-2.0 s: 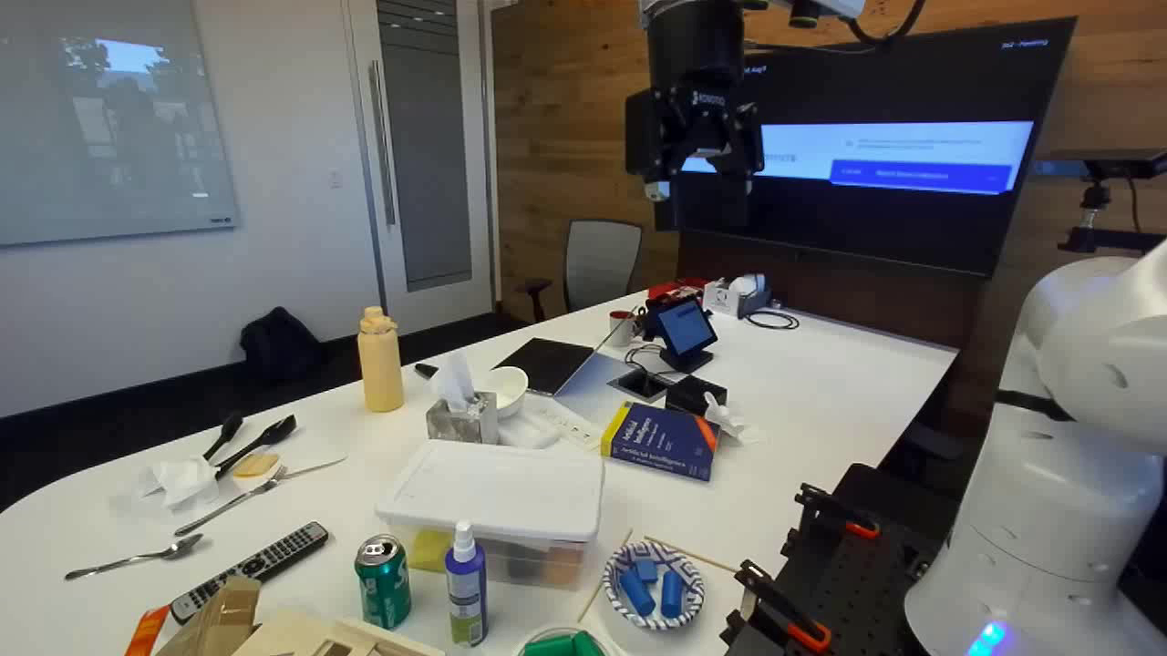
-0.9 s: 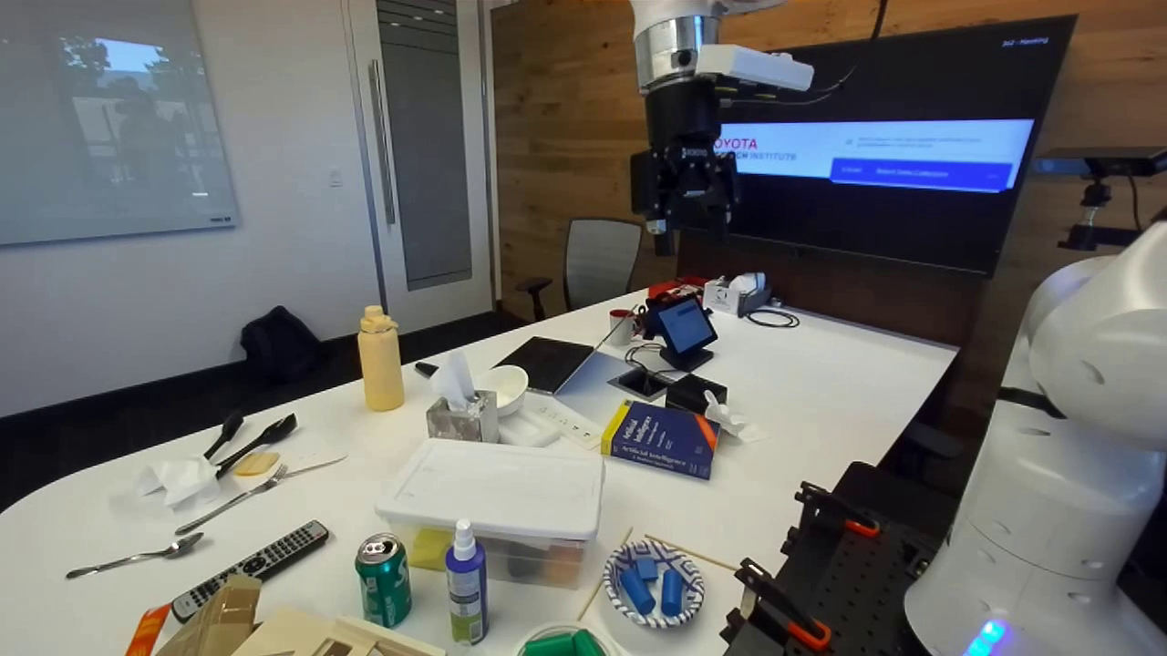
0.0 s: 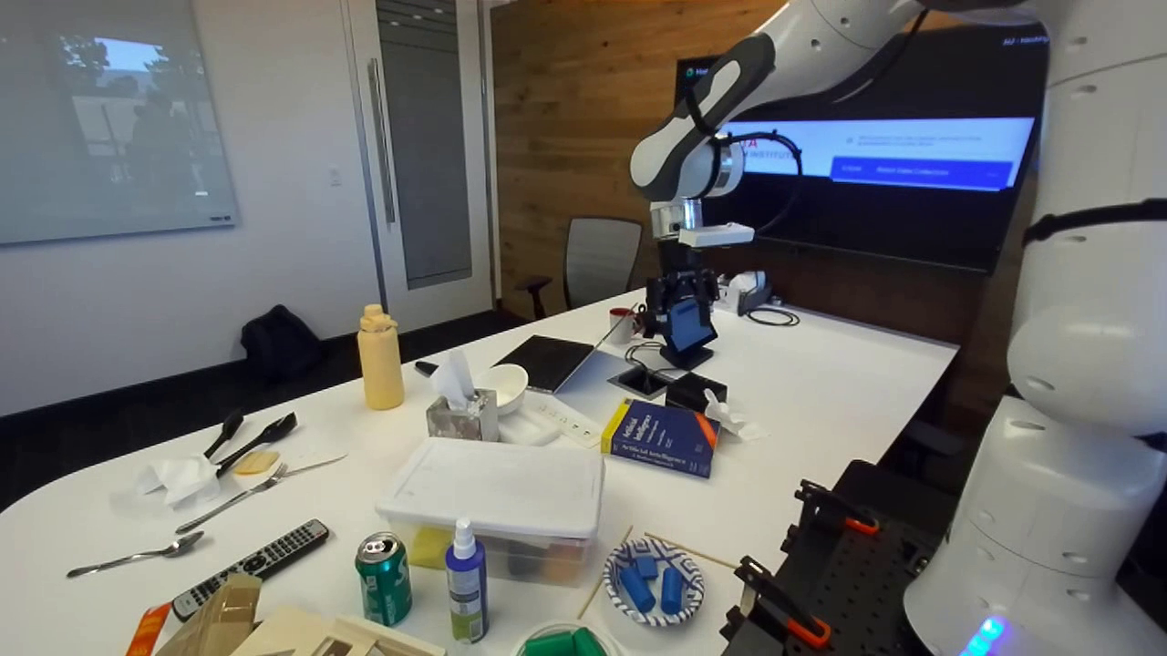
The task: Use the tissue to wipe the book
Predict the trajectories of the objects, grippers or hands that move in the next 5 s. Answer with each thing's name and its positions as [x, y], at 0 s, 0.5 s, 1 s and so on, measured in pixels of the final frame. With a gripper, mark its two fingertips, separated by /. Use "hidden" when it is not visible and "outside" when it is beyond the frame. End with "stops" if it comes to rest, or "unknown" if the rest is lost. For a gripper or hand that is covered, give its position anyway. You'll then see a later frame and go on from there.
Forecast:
white tissue: [728, 419] [728, 419] [728, 419] [728, 419] [728, 419] [725, 406] [721, 384] [717, 362] [678, 388] [668, 426] [652, 432]
gripper: [703, 329]/[668, 337] [724, 351]/[691, 360] [745, 375]/[713, 385] [749, 393]/[715, 403] [739, 410]/[705, 419] [724, 412]/[708, 416] [719, 407]/[718, 407] [709, 350]/[708, 351] [662, 364]/[662, 364] [654, 412]/[653, 412] [634, 408]/[633, 408]

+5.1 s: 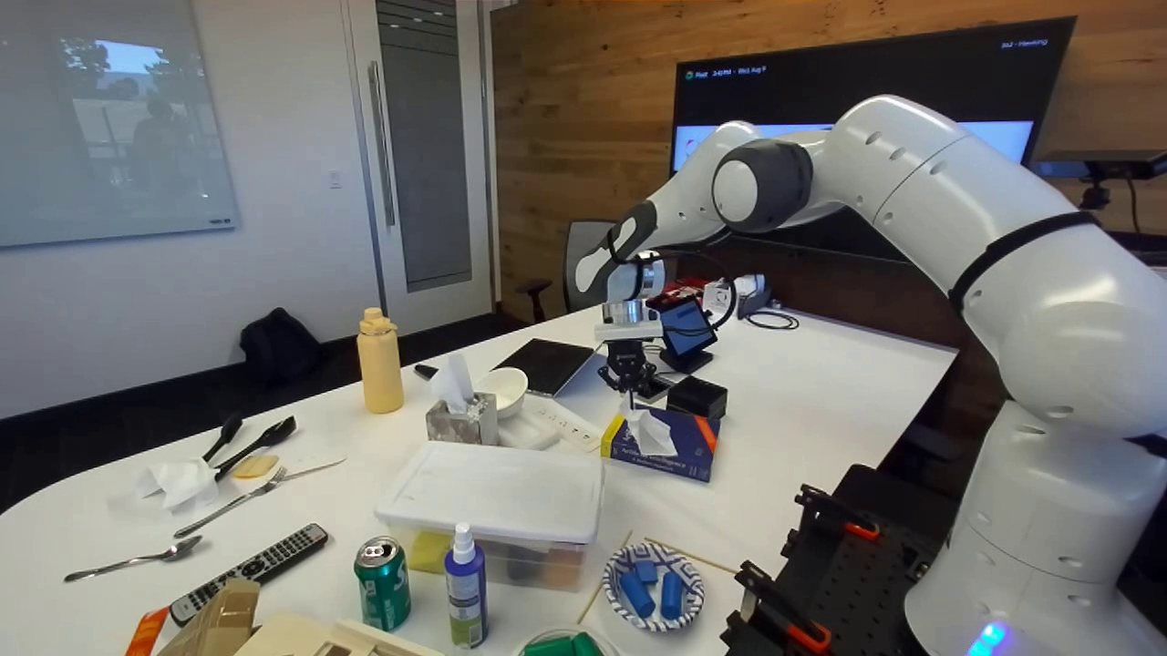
white tissue: [649, 432] [637, 420] [669, 403] [683, 405] [697, 407] [722, 428] [696, 448] [680, 437] [693, 429] [682, 438] [652, 440]
gripper: [630, 408]/[630, 408] [617, 395]/[616, 395] [660, 382]/[659, 382] [677, 384]/[676, 385] [694, 388]/[694, 388] [715, 409]/[714, 409] [684, 428]/[683, 428] [670, 408]/[669, 408] [685, 410]/[684, 410] [662, 425]/[662, 426] [630, 424]/[630, 424]

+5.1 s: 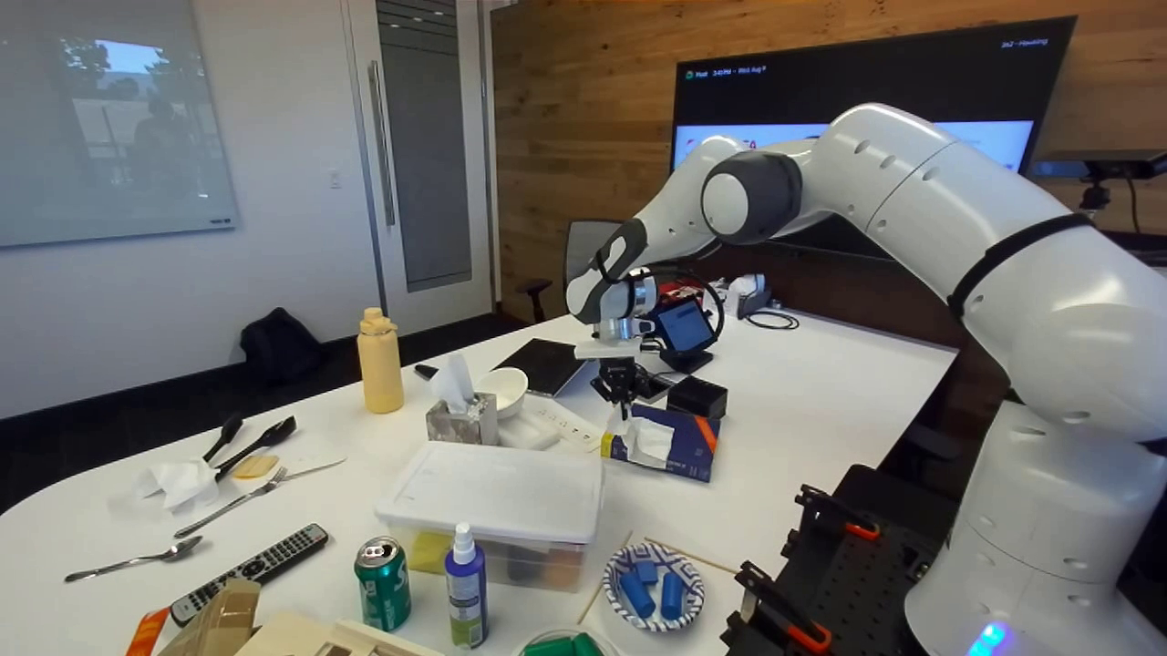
white tissue: [644, 441] [655, 430] [666, 419] [677, 412] [686, 421] [696, 431] [700, 434] [699, 446] [688, 465] [664, 477] [633, 503]
gripper: [625, 418]/[624, 418] [622, 399]/[621, 399] [657, 392]/[656, 392] [676, 394]/[675, 394] [702, 396]/[701, 396] [700, 418]/[699, 418] [693, 402]/[692, 402] [689, 414]/[688, 414] [675, 431]/[674, 431] [656, 443]/[656, 443] [661, 440]/[640, 444]

